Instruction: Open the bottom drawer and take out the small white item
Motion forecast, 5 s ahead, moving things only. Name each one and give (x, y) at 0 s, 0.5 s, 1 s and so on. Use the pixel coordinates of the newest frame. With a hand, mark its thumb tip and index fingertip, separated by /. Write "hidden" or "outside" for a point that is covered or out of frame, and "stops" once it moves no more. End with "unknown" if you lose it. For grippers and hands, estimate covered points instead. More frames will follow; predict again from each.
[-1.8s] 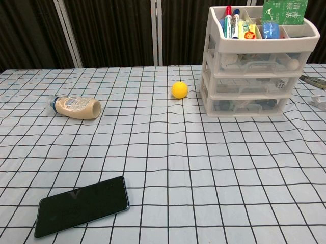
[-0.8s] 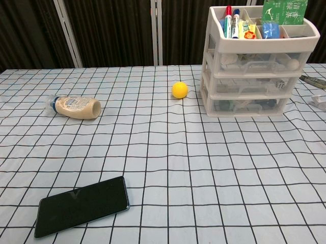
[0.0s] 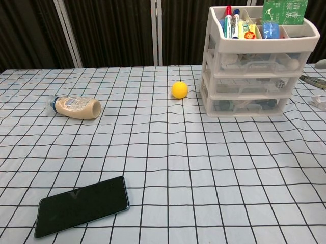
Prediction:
black and silver robot hand: (325, 79)/(315, 65) (266, 108)/(252, 94) (251, 110)/(243, 103) (246, 118)/(239, 111) (242, 117)/(238, 110) (238, 115)/(237, 109) (237, 113)/(237, 109) (237, 112)/(238, 108) (236, 110)/(238, 107) (232, 110)/(235, 107) (230, 112)/(234, 110)

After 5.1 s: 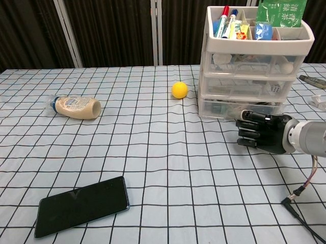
small white labelled box: (236, 108) (236, 109) (236, 109) (236, 109) (236, 109) (236, 109) (236, 109) (237, 119) (239, 126) (243, 133) (242, 135)
clear plastic bottom drawer: (238, 103) (238, 105) (238, 105) (238, 105) (238, 105) (238, 105) (238, 106) (239, 116) (241, 123) (246, 130) (245, 130)
black and silver robot hand: (230, 113)/(234, 110) (223, 116)/(228, 112) (232, 124)/(224, 109) (246, 124)/(236, 98) (254, 122)/(241, 104) (255, 122)/(243, 105) (256, 124)/(249, 110) (255, 128)/(250, 122) (258, 132)/(252, 129) (265, 141)/(256, 138) (257, 138)/(249, 131)

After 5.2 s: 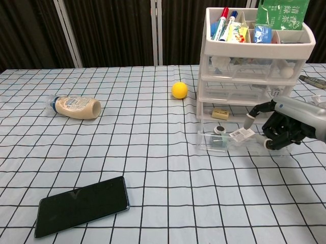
black and silver robot hand: (254, 136)/(246, 128) (252, 137)/(239, 104) (259, 124)/(242, 96) (259, 129)/(239, 105) (255, 130)/(232, 109) (253, 130)/(229, 112) (252, 136)/(230, 119) (253, 140)/(230, 124) (255, 143)/(229, 128) (254, 144)/(235, 133) (254, 144)/(240, 134)

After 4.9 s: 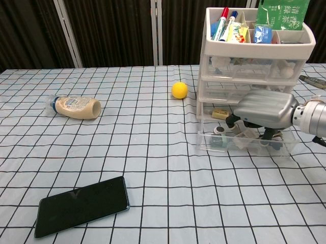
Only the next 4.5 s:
small white labelled box: (245, 139) (248, 136) (251, 129) (260, 113) (295, 86) hidden hidden hidden hidden hidden
black and silver robot hand: (254, 144)/(239, 134) (256, 141)/(243, 130) (258, 134)/(246, 123) (266, 121)/(255, 106) (298, 96)/(289, 79) outside outside outside outside outside

